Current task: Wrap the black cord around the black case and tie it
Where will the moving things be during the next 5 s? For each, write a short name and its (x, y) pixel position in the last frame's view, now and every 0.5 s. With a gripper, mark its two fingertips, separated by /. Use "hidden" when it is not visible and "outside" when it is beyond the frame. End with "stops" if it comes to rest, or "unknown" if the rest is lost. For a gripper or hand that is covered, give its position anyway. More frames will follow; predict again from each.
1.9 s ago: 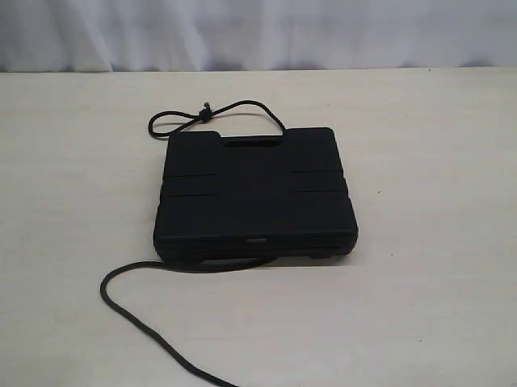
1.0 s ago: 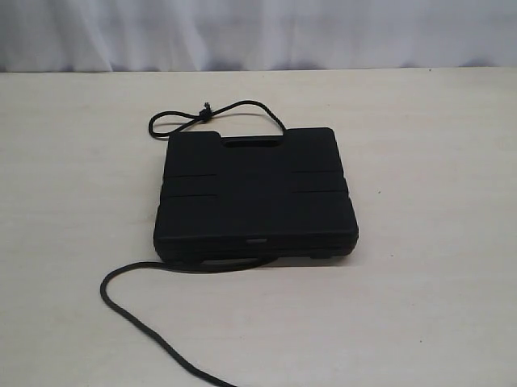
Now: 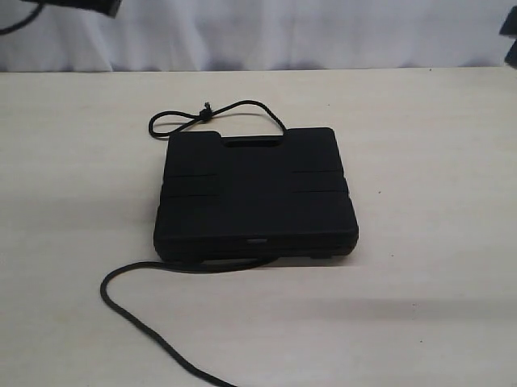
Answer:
black plastic case: (256, 195) (256, 195) (256, 195) (256, 195) (256, 195) (256, 195) (256, 195) (256, 195) (256, 195) (257, 196) (260, 172)
black cord with loop: (190, 240) (190, 240) (190, 240) (190, 240) (190, 240) (190, 240) (190, 240) (190, 240) (190, 240) (190, 240) (205, 240)
robot's left gripper: outside (172, 61)/(177, 69) (190, 80)/(204, 93) (244, 116)/(247, 132) (259, 137)/(259, 153) (257, 144)/(257, 145) (258, 131)/(258, 131) (244, 121)/(244, 121) (247, 129)/(254, 149) (248, 147)/(250, 156) (237, 120)/(240, 129)
robot's right gripper: (511, 54)/(514, 56) (422, 129)/(425, 129) (403, 153)/(407, 153) stops

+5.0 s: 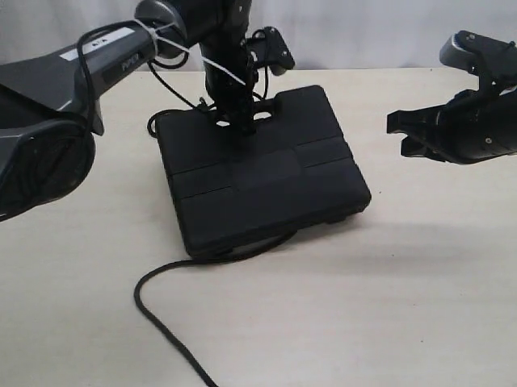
black plastic case: (260, 171) (260, 134) (249, 145) (245, 137) (253, 141) (259, 143) (260, 143) (262, 143) (262, 143) (263, 141) (264, 139)
black cord with loop: (206, 240) (236, 237) (243, 240) (249, 237) (251, 237) (255, 237) (258, 236) (261, 235) stops
robot's left gripper: (237, 115)/(240, 124) (231, 75)/(241, 83) (214, 86)/(227, 93) (214, 77)/(230, 81) (225, 83)/(242, 84) (228, 84)/(246, 84) (232, 87)/(250, 85) (227, 85)/(246, 83) (227, 85)/(246, 83) (230, 82)/(248, 81) (231, 81)/(249, 80)
robot's right gripper: (403, 150)/(406, 150) (397, 147)/(400, 147) (376, 128)/(380, 127) (380, 133)/(384, 131) (365, 135)/(400, 120) (342, 152)/(412, 117) (314, 213)/(363, 154) (265, 218)/(327, 179) (223, 196)/(282, 168) (240, 176)/(284, 158) (241, 176)/(283, 158)

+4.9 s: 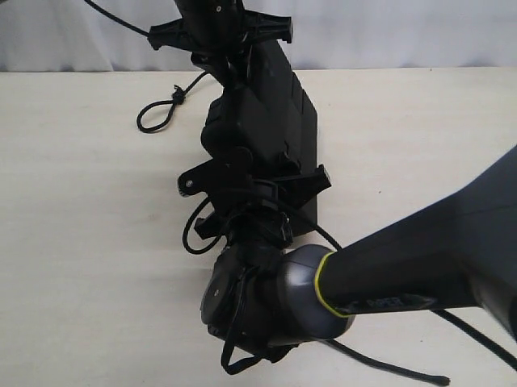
black plastic case: (264, 139) (264, 139) (265, 133) (267, 130) (270, 127) (272, 124) (269, 123) (269, 123) (257, 130) (248, 133) (240, 134)
black cord with loop: (263, 234) (263, 234) (263, 234) (262, 232) (261, 230) (261, 227) (261, 226) (261, 226) (257, 237) (255, 245) (254, 247)
robot's left gripper: (231, 81)/(250, 80) (230, 78)/(251, 82) (204, 21)/(241, 36) (126, 53)/(161, 69) (97, 64)/(126, 81) (142, 103)/(154, 109) (146, 88)/(158, 95) (133, 96)/(146, 100) (134, 178)/(136, 177) (124, 175)/(130, 173) (121, 147)/(94, 174)
robot's right gripper: (241, 176)/(283, 158) (240, 175)/(283, 157) (243, 175)/(285, 158) (245, 172)/(288, 156) (256, 168)/(299, 156) (254, 168)/(297, 156) (251, 168)/(294, 155) (251, 168)/(293, 155) (239, 180)/(283, 167) (224, 179)/(268, 168) (223, 181)/(267, 167)

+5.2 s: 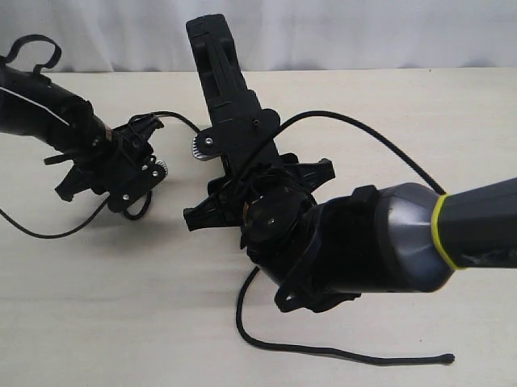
black plastic case: (238, 134) (231, 135) (222, 137) (214, 143) (211, 146) (211, 146) (211, 146) (211, 146) (209, 147) (202, 151) (178, 174)
black cord with loop: (254, 247) (252, 233) (254, 228) (256, 226) (256, 226) (256, 226) (256, 226) (256, 226) (256, 226) (255, 226) (251, 231)
robot's left gripper: (148, 163)/(120, 185) (100, 112)/(101, 114) (153, 99)/(154, 101) (165, 94)/(166, 96) (167, 92)/(168, 94) (167, 92)/(168, 94) (167, 92)/(168, 94) (167, 92)/(168, 94) (167, 93)/(168, 95) (161, 79)/(172, 105) (128, 84)/(138, 118)
robot's right gripper: (223, 181)/(267, 166) (216, 183)/(258, 167) (212, 187)/(255, 171) (198, 204)/(246, 175) (198, 212)/(264, 173) (186, 230)/(260, 178) (287, 79)/(333, 76) (199, 73)/(227, 87) (188, 80)/(204, 90) (189, 80)/(192, 82) (208, 72)/(211, 74)

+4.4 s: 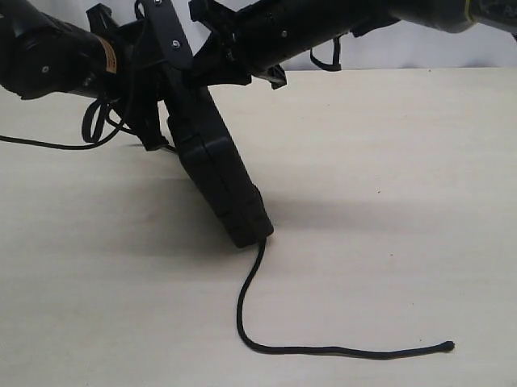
black plastic case: (207, 147) (183, 170) (158, 192) (149, 202) stops
black cord with loop: (255, 225) (252, 230) (248, 235) (246, 240) (246, 240) (247, 239) (248, 231) (248, 226) (249, 224) stops
robot's left gripper: (164, 87)/(170, 100) (131, 93)/(140, 126) (124, 60)/(138, 96) (139, 93)/(145, 128) (89, 122)/(89, 156) (95, 118)/(95, 151) (118, 92)/(129, 126) (162, 95)/(174, 126) (158, 107)/(165, 131) (196, 129)/(199, 144) (211, 123)/(216, 138)
robot's right gripper: (188, 81)/(191, 83) (208, 73)/(211, 75) (208, 45)/(211, 47) (212, 47)/(215, 49) (215, 207)/(230, 181) (193, 205)/(207, 179) (215, 131)/(218, 128) (225, 113)/(228, 112) (234, 114)/(237, 114) (231, 109)/(234, 108) (231, 110)/(234, 110)

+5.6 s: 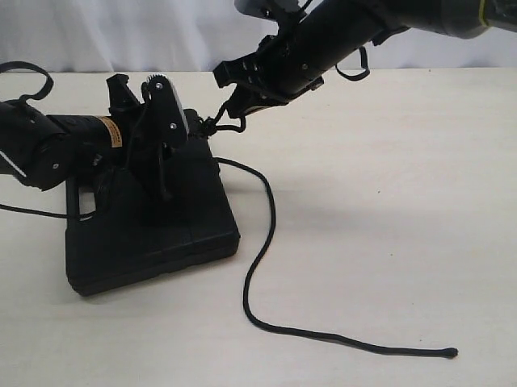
black cord with loop: (250, 222) (250, 222) (249, 219) (246, 217) (246, 217) (244, 215) (239, 202) (221, 153) (217, 134) (218, 126) (218, 123)
robot's left gripper: (177, 133)/(182, 147) (185, 146)/(186, 147) (180, 129)/(181, 131) (158, 125)/(159, 126) (158, 125)/(159, 126) (159, 123)/(160, 125) (159, 123)/(160, 125) (161, 121)/(162, 123) (170, 120)/(170, 122) (178, 121)/(178, 123) (177, 116)/(177, 118)
robot's right gripper: (231, 113)/(234, 113) (227, 112)/(233, 112) (294, 89)/(327, 85) (366, 280)/(367, 275) (344, 353)/(353, 317) (333, 350)/(337, 310) (329, 320)/(330, 315) (320, 145)/(323, 146) (284, 83)/(285, 86) (284, 40)/(285, 43) (283, 44)/(283, 48)

